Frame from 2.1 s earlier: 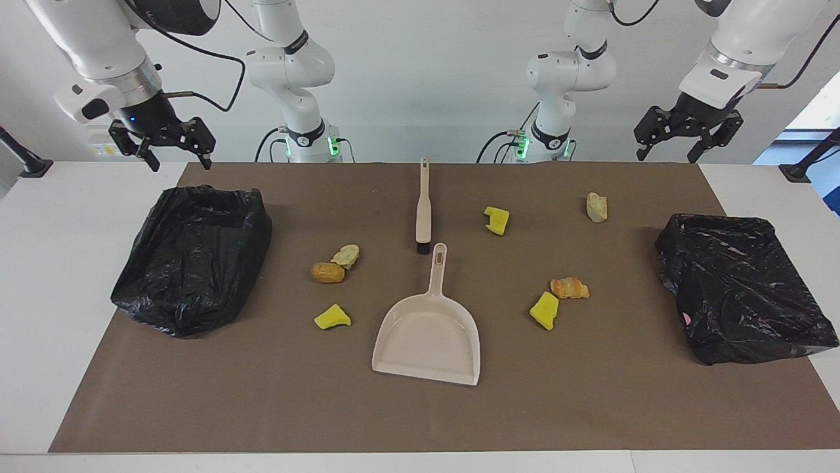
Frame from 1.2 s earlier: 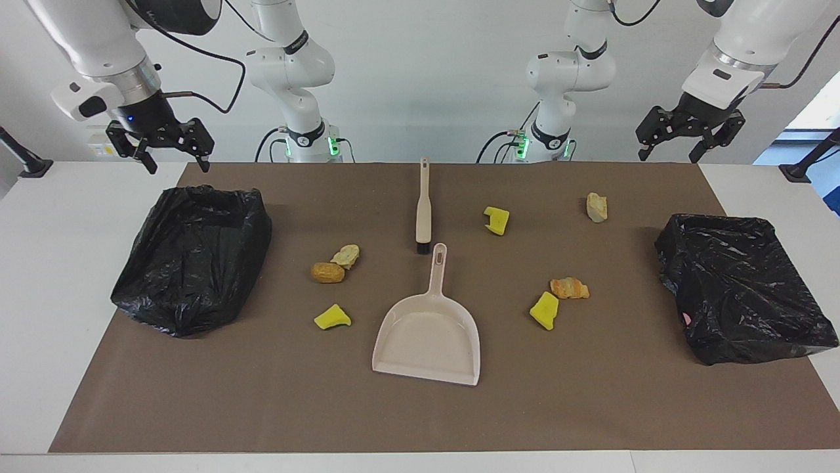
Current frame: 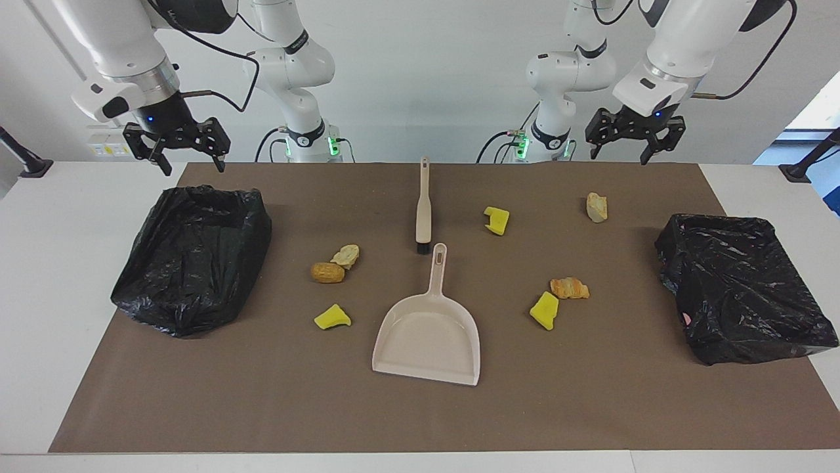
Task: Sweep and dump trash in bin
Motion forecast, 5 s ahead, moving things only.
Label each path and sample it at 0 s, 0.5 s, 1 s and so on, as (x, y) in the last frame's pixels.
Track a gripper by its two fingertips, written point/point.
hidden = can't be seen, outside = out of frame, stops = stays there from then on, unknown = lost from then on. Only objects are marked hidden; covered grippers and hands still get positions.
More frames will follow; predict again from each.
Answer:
robot's left gripper: (597, 156)/(644, 161) (537, 167)/(580, 171) (494, 174)/(534, 176) (464, 181)/(501, 182) (439, 185)/(473, 187) (420, 184)/(452, 185) (412, 189)/(443, 191) (408, 181)/(438, 183) (413, 181)/(436, 183) (423, 183)/(431, 183) (434, 181)/(443, 181)
robot's right gripper: (171, 173)/(220, 169) (170, 175)/(219, 172) (153, 176)/(203, 174) (158, 174)/(206, 173) (169, 172)/(217, 172) (176, 173)/(224, 172) (207, 193)/(253, 194) (261, 221)/(305, 225) (297, 249)/(338, 252) (343, 258)/(382, 264) (366, 263)/(405, 269)

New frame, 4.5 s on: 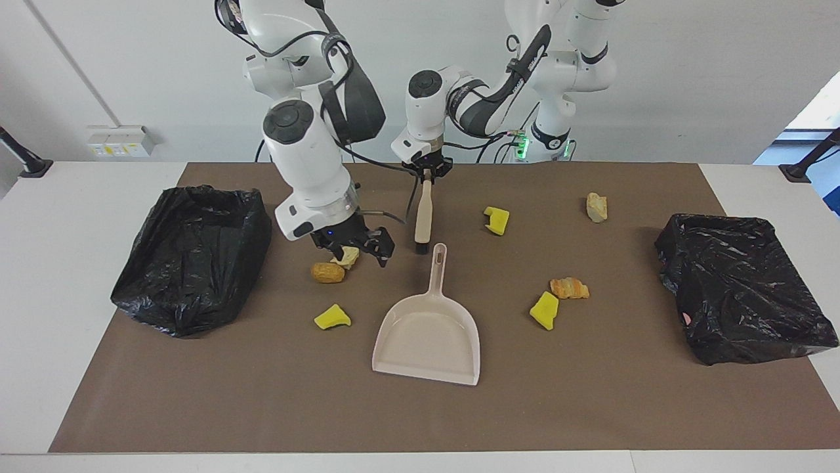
beige hand brush: (424, 210) (430, 210) (461, 207) (502, 202) (529, 196) (597, 180) (619, 180) (611, 189) (599, 196) (568, 220) (546, 236)
beige dustpan: (428, 330) (428, 330) (428, 330) (428, 330) (428, 330) (428, 329) (427, 329) (423, 331) (442, 329) (432, 290) (413, 249)
pale bread chunk: (596, 206) (596, 206) (596, 206) (596, 206) (596, 206) (596, 206) (596, 206) (596, 207) (591, 210) (559, 234) (532, 251)
robot's left gripper: (423, 183)/(431, 183) (435, 181)/(444, 181) (471, 174)/(480, 175) (520, 158)/(530, 157) (558, 148)/(567, 145) (587, 143)/(595, 138) (593, 149)/(601, 144) (581, 161)/(589, 157) (559, 182)/(567, 179) (531, 195)/(539, 193) (524, 199)/(534, 198)
robot's right gripper: (345, 259)/(385, 265) (367, 263)/(406, 269) (393, 263)/(430, 269) (405, 268)/(441, 275) (415, 262)/(450, 268) (419, 262)/(453, 267) (429, 265)/(443, 267) (425, 267)/(438, 267) (405, 248)/(418, 243) (366, 212)/(377, 204) (357, 208)/(365, 198)

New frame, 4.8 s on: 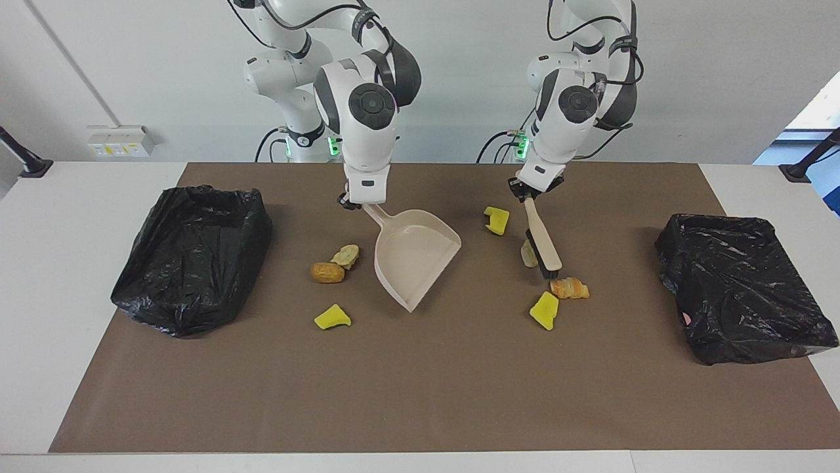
beige hand brush: (539, 234) (559, 240) (585, 254) (606, 303) (591, 310) (563, 295) (529, 264) (529, 236) (563, 225) (569, 227) (541, 228)
beige dustpan: (411, 251) (417, 245) (420, 244) (429, 242) (429, 241) (431, 240) stops
yellow and green sponge piece: (543, 310) (543, 310) (543, 310) (543, 310) (543, 310) (536, 301) (510, 271) (493, 254) stops
pale bread chunk: (532, 251) (533, 250) (533, 250) (533, 250) (533, 250) (533, 250) (525, 237) (520, 231) (522, 232) (522, 231) (515, 229)
small golden croissant: (568, 288) (568, 288) (568, 288) (568, 288) (567, 288) (559, 278) (551, 263) (547, 256) (547, 256) (547, 256) (532, 257)
robot's left gripper: (521, 201)/(530, 200) (547, 203)/(557, 203) (595, 237)/(605, 239) (604, 266)/(615, 268) (593, 268)/(604, 271) (567, 253)/(577, 257) (540, 219)/(549, 223) (534, 200)/(544, 202) (553, 187)/(563, 184) (548, 195)/(557, 192) (516, 198)/(524, 195)
robot's right gripper: (357, 205)/(365, 196) (359, 216)/(366, 206) (367, 218)/(372, 208) (371, 224)/(375, 214) (371, 224)/(375, 213) (375, 221)/(378, 211) stops

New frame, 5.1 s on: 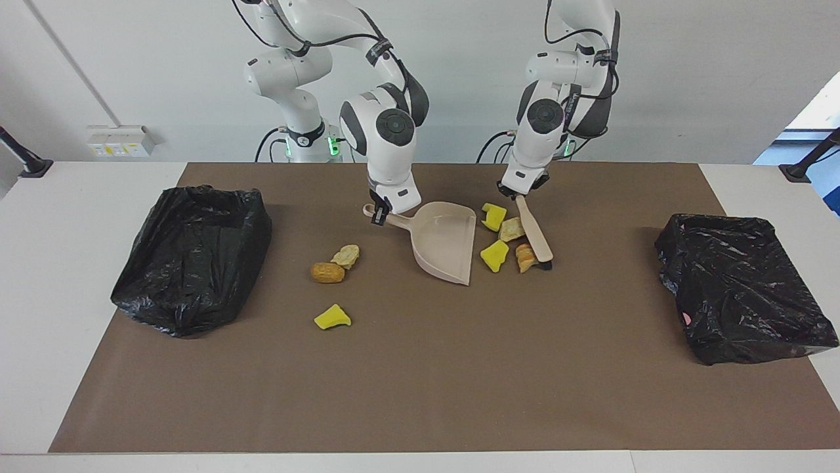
beige hand brush: (532, 229) (479, 223) (456, 221) (463, 217) (480, 209) (497, 201) (503, 194) (479, 177) (466, 174) stops
beige dustpan: (437, 239) (437, 239) (437, 239) (434, 240) (427, 241) (421, 242) (415, 243) (391, 244) (307, 232) (231, 214) (200, 208)
notched yellow sponge piece: (493, 215) (460, 206) (444, 200) (440, 200) (438, 204) (437, 208) (435, 210) (413, 209) (336, 195) (267, 178) (238, 175)
yellow and green sponge piece: (493, 255) (444, 244) (424, 241) (420, 242) (413, 243) (407, 244) (401, 244) (376, 246) (291, 234) (215, 213) (182, 207)
pale bread chunk: (512, 229) (461, 222) (438, 219) (433, 221) (428, 223) (423, 226) (419, 227) (398, 227) (320, 215) (249, 197) (218, 192)
small golden croissant: (526, 258) (466, 249) (441, 246) (437, 248) (432, 251) (428, 254) (423, 255) (400, 257) (318, 246) (242, 227) (209, 222)
robot's left gripper: (506, 203)/(514, 201) (466, 196)/(474, 196) (448, 187)/(457, 188) (457, 193)/(466, 193) (477, 186)/(486, 185) (488, 166)/(496, 164) (475, 154)/(484, 153) (463, 146)/(471, 145) (454, 147)/(462, 147) stops
robot's right gripper: (381, 223)/(384, 213) (381, 223)/(384, 213) (381, 223)/(384, 213) (381, 223)/(384, 213) (380, 223)/(384, 213) (364, 221)/(368, 210) (351, 219)/(356, 208) (310, 216)/(317, 205) (233, 207)/(241, 195) (153, 181)/(163, 170) (84, 170)/(95, 160)

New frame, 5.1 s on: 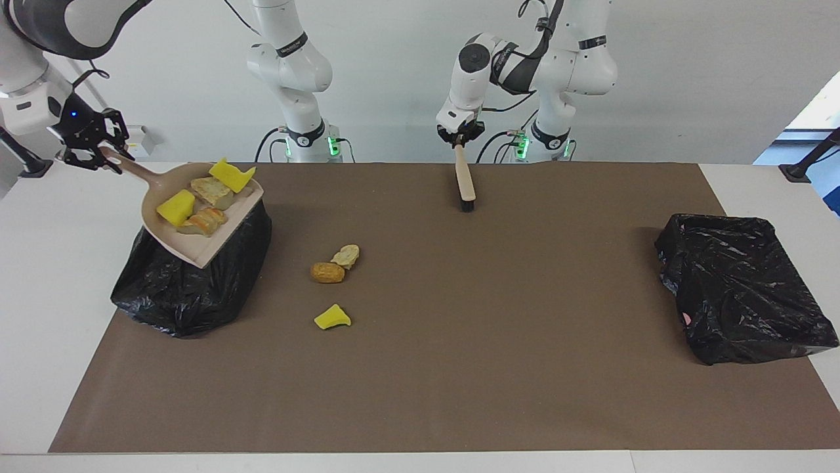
beige dustpan: (194, 208) (162, 212) (129, 216) (123, 218) (142, 217) (211, 226) (267, 239) (327, 259) (384, 286) (431, 306) (465, 315)
notched yellow sponge piece: (232, 175) (226, 191) (219, 208) stops
yellow and green sponge piece: (176, 206) (167, 217) (159, 227) (170, 239) (184, 242) stops
pale bread chunk: (213, 192) (211, 218) (210, 244) (205, 251) stops
small golden croissant: (202, 222) (212, 221) (222, 220) stops
robot's left gripper: (453, 148)/(461, 147) (450, 149)/(467, 148) (449, 160)/(479, 161) (472, 196)/(506, 196) (539, 213)/(578, 212) (621, 203)/(664, 203) (645, 169)/(692, 169) (643, 154)/(690, 154) (646, 152)/(693, 151) (646, 152)/(692, 151) (658, 157)/(706, 155)
robot's right gripper: (67, 173)/(78, 162) (50, 178)/(60, 166) (42, 180)/(51, 167) (45, 183)/(52, 169) (76, 179)/(83, 165) (143, 169)/(152, 157) (227, 184)/(240, 175) (324, 204)/(339, 200) (406, 232)/(420, 231) (461, 248)/(475, 248) (469, 254)/(482, 254)

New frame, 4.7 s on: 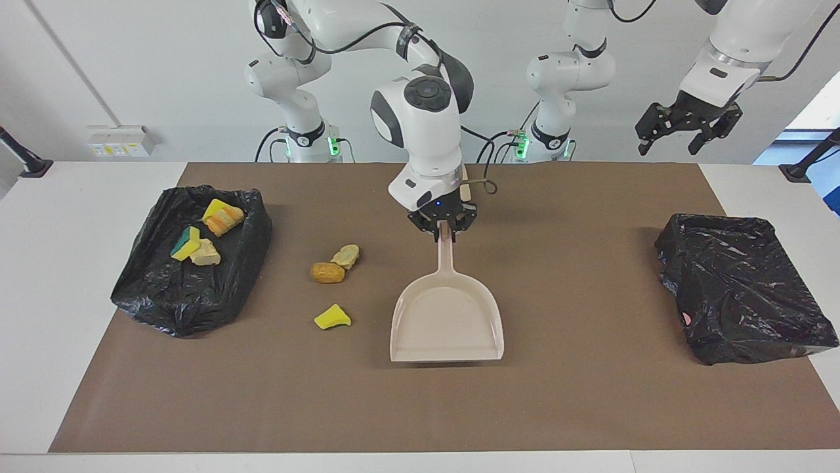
beige dustpan: (446, 310) (476, 317) stops
robot's left gripper: (647, 153)/(694, 152) (658, 156)/(706, 155) (650, 155)/(699, 155) (649, 155)/(698, 155) (641, 164)/(691, 165) (586, 219)/(634, 226) (528, 246)/(573, 252) (473, 266)/(512, 269) (465, 268)/(502, 272) (460, 269)/(495, 274) (470, 276)/(488, 278)
robot's right gripper: (467, 252)/(480, 252) (471, 257)/(484, 257) (470, 258)/(484, 258) (455, 252)/(491, 252) (434, 200)/(474, 197) (435, 152)/(470, 148) (437, 143)/(468, 142) (444, 144)/(473, 144) (445, 148)/(470, 148) (455, 150)/(463, 150) (452, 148)/(460, 148)

